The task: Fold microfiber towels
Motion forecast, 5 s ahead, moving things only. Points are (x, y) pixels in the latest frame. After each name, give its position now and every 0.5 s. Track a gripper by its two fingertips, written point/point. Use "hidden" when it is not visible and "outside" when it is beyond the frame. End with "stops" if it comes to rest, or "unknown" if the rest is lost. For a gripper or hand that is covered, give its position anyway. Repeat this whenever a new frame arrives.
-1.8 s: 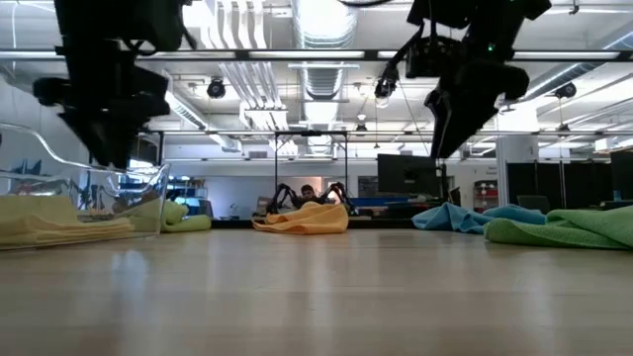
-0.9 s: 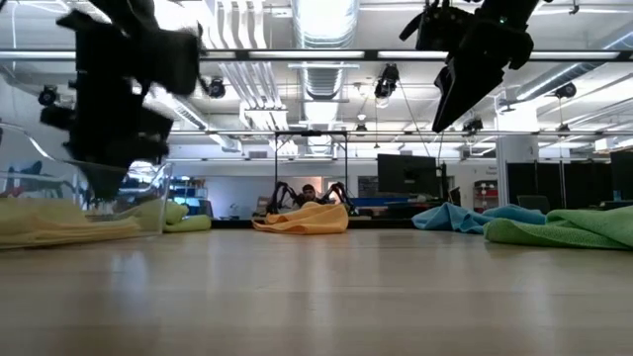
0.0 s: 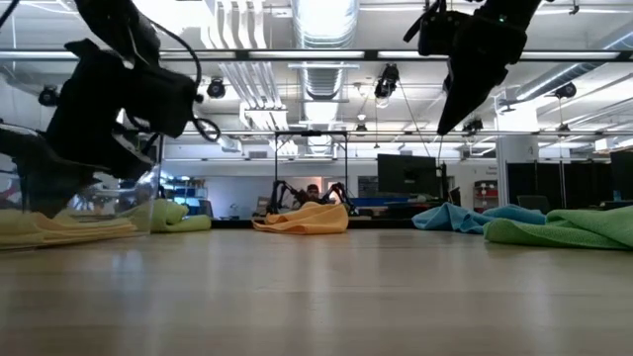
clear plastic bin: (61, 198) (77, 188) (84, 188) (103, 190) (111, 189) (109, 189) (107, 190) (101, 189) stops
folded yellow towel: (51, 229) (75, 231) (81, 230) (113, 228) (121, 227) (105, 229) (102, 231) (95, 233) stops
robot's left gripper: (36, 223)/(36, 223) (135, 221)/(135, 221) (131, 225)/(127, 226) (159, 256)/(148, 260) (163, 243)/(163, 243) (168, 232)/(159, 232) (165, 213)/(131, 211) (147, 228)/(103, 224) (176, 140)/(151, 120) (234, 23)/outside (258, 57)/(248, 33)
robot's right gripper: (443, 128)/(441, 133) (455, 135)/(450, 139) (459, 141)/(454, 145) (459, 141)/(455, 145) (460, 142)/(455, 145) (452, 141)/(449, 143) (451, 142)/(449, 144) (450, 143)/(448, 144) (414, 161)/(413, 161) (482, 186)/(481, 185) (497, 233)/(509, 227)

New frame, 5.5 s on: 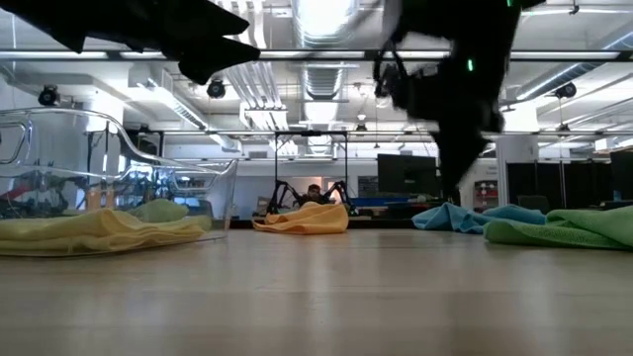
green microfiber towel: (574, 229) (574, 229) (574, 229) (574, 229) (556, 218) (467, 160) (443, 146) (454, 165) (456, 169) stops
robot's left gripper: (261, 52)/(250, 28) (312, 50)/(308, 27) (304, 52)/(299, 30) (292, 56)/(286, 33) (291, 56)/(284, 35) (297, 72)/(294, 55) (332, 56)/(327, 33) (376, 139)/(385, 130) (381, 183)/(378, 194) (390, 208)/(389, 230) (394, 222)/(395, 232)
robot's right gripper: (444, 186)/(444, 186) (450, 5)/(450, 5) (493, 144)/(502, 144) (496, 219)/(515, 216) (493, 232)/(494, 232) (440, 31)/(440, 31) outside (441, 48)/(441, 48) (442, 52)/(442, 52) stops

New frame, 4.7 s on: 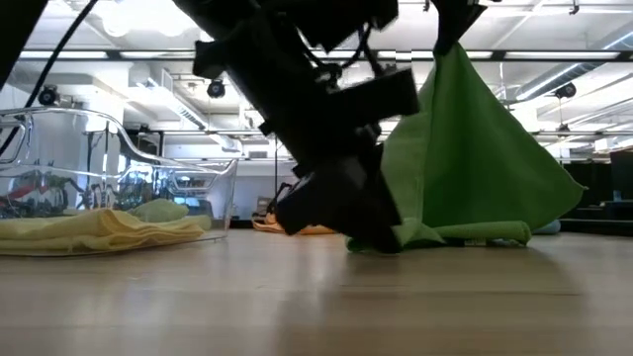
green microfiber towel: (457, 170) (459, 168) (475, 150) (392, 61) (441, 198) (445, 211) (448, 224) (452, 232) stops
robot's left gripper: (397, 224)/(396, 247) (391, 214)/(391, 214) (358, 48)/(358, 48) outside (299, 112)/(299, 112) (291, 141)/(291, 141) (273, 195)/(273, 195) (271, 200)/(271, 199) (280, 153)/(263, 141) (296, 190)/(281, 183) (302, 194)/(283, 200)
robot's right gripper: (443, 54)/(443, 54) (444, 51)/(444, 51) outside outside (543, 101)/(543, 101) (555, 162)/(555, 162) (598, 181)/(598, 181) (630, 211)/(626, 210) outside/(619, 185) outside/(624, 192) outside/(629, 184)

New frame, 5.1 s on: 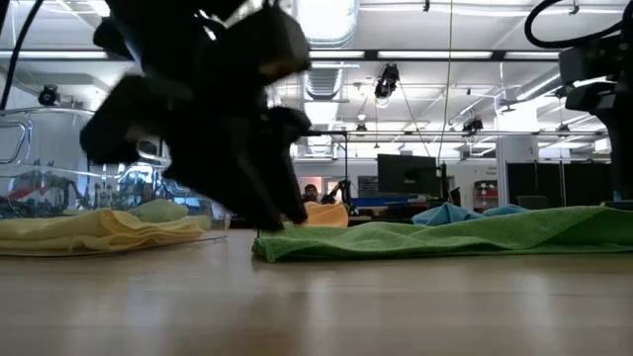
green microfiber towel: (455, 235) (450, 234) (444, 232) (439, 228) (431, 215) (423, 202) (415, 208) (415, 220) (424, 224) (432, 229) (435, 230)
robot's left gripper: (302, 223)/(282, 233) (320, 240)/(311, 249) (312, 256)/(312, 256) (325, 194)/(325, 194) (324, 189)/(324, 189) (304, 151)/(304, 151) (307, 159)/(307, 159) (305, 173)/(305, 173) (306, 175)/(306, 175) (317, 204)/(317, 204) (313, 200)/(312, 200)
robot's right gripper: outside/(630, 184) outside/(627, 184) outside/(624, 171) outside outside (539, 146)/(539, 146) (506, 155)/(506, 155) (545, 181)/(544, 181) (581, 204)/(581, 204) (606, 223)/(605, 223) (629, 223)/(610, 221)

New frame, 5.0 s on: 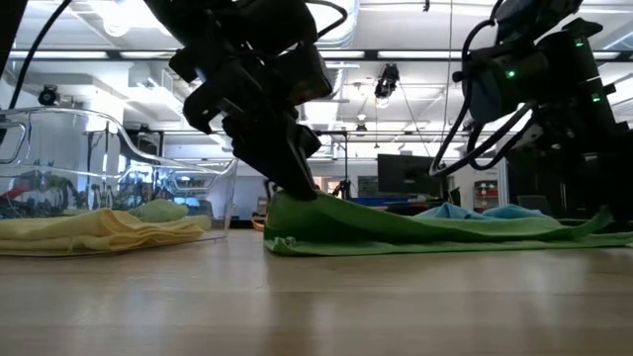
green microfiber towel: (435, 230) (437, 219) (443, 232) (445, 237) (445, 237) (445, 237) (435, 227) (421, 216) (421, 217) (431, 226) (435, 232)
robot's left gripper: (313, 200)/(312, 200) (318, 182)/(318, 182) (316, 213)/(315, 212) (323, 172)/(312, 162) (310, 203)/(295, 207) (311, 224)/(296, 233) (321, 213)/(321, 213) (302, 163)/(302, 163) (301, 178)/(301, 178) (307, 202)/(307, 202) (298, 214)/(298, 214)
robot's right gripper: (629, 223)/(610, 221) outside outside/(625, 222) (628, 203)/(599, 199) outside/(613, 213) outside outside (529, 174)/(529, 173) (546, 189)/(546, 189) (588, 207)/(588, 207) (609, 214)/(606, 214)

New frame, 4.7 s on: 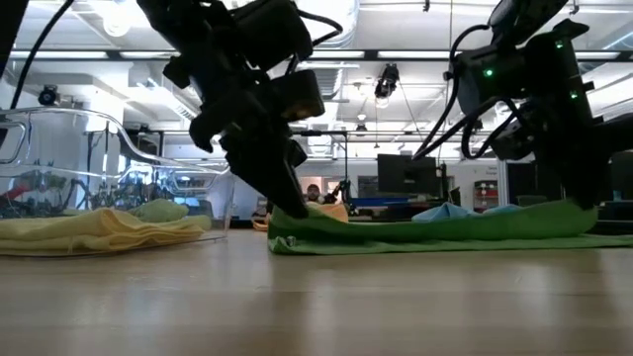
green microfiber towel: (435, 230) (435, 232) (435, 227) (435, 232) (435, 237) (424, 241) (411, 245) (423, 250) (435, 252) stops
robot's left gripper: (304, 217)/(304, 217) (298, 214)/(298, 214) (301, 197)/(301, 197) (292, 199)/(285, 194) (312, 194)/(306, 192) (309, 239)/(285, 233) (330, 185)/(318, 183) (331, 276)/(314, 282) (320, 173)/(305, 161) (306, 180)/(289, 170) (307, 181)/(291, 171)
robot's right gripper: (591, 208)/(591, 208) (613, 215)/(608, 215) (631, 207)/(631, 207) outside/(618, 213) (560, 224)/(546, 221) (590, 233)/(570, 225) (514, 197)/(509, 192) (493, 239)/(489, 229) (470, 187)/(472, 181) (505, 216)/(512, 212) (504, 239)/(512, 234)

